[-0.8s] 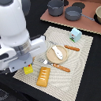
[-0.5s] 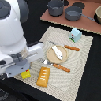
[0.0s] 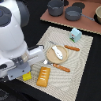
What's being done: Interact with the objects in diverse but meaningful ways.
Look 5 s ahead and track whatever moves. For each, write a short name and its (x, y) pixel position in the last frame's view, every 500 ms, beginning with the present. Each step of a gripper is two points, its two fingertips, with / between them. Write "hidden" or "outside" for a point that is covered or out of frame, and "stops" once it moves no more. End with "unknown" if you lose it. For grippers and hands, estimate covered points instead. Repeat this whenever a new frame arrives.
yellow butter box: (26, 72) (30, 70) (31, 70) stops
robot gripper: (22, 74)/(30, 70) (27, 71)/(34, 68) (23, 75)/(37, 67) (25, 74)/(42, 65) (34, 64)/(50, 55) (42, 54)/(59, 45) (48, 52)/(64, 42) (52, 53)/(66, 43) (54, 54)/(66, 45) (54, 54)/(64, 47) (54, 55)/(62, 49)

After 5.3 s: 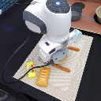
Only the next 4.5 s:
white toy fish: hidden hidden hidden (73, 25) hidden hidden hidden hidden (56, 36) (56, 36)
robot gripper: (55, 55)/(60, 51) (59, 51)/(64, 47) (65, 42)/(70, 38) (70, 27)/(75, 22) (62, 29)/(67, 25) (56, 32)/(60, 28) (54, 36)/(58, 31) (54, 37)/(59, 30) (55, 36)/(62, 26) (59, 26)/(67, 17)

